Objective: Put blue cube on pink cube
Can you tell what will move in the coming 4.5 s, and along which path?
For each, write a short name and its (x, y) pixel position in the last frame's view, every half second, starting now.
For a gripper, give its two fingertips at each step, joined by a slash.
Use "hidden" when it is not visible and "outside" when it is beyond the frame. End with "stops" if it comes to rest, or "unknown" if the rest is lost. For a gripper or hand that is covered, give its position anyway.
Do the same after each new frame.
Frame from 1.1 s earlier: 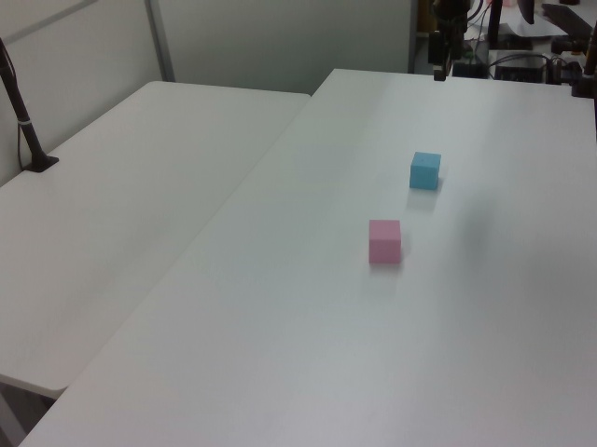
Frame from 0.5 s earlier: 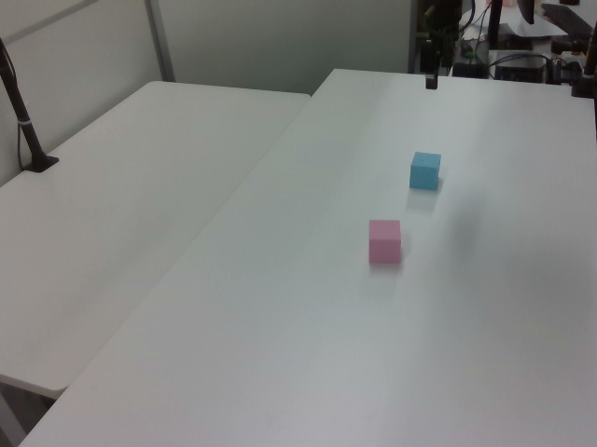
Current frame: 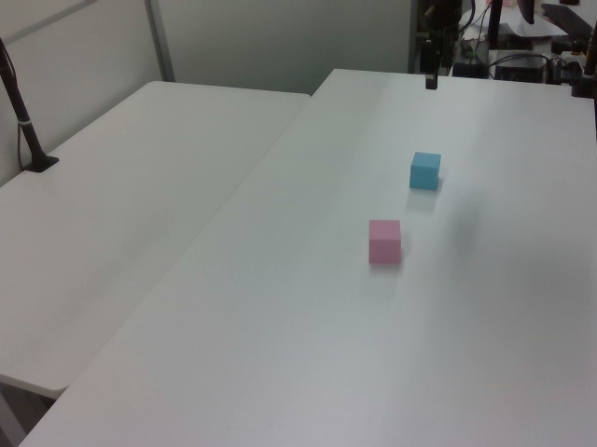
blue cube: (425, 171) (425, 171) (425, 171) (425, 171) (420, 160) (404, 147) (390, 187) (387, 208) (386, 213) (386, 214)
gripper: (446, 69)/(432, 89) (446, 72)/(433, 92) (438, 104)/(427, 125) (432, 154)/(424, 176) (430, 156)/(426, 171) (409, 141)/(404, 156) (397, 183)/(392, 201) (393, 202)/(388, 220) (394, 197)/(387, 225) (388, 155)/(378, 180)

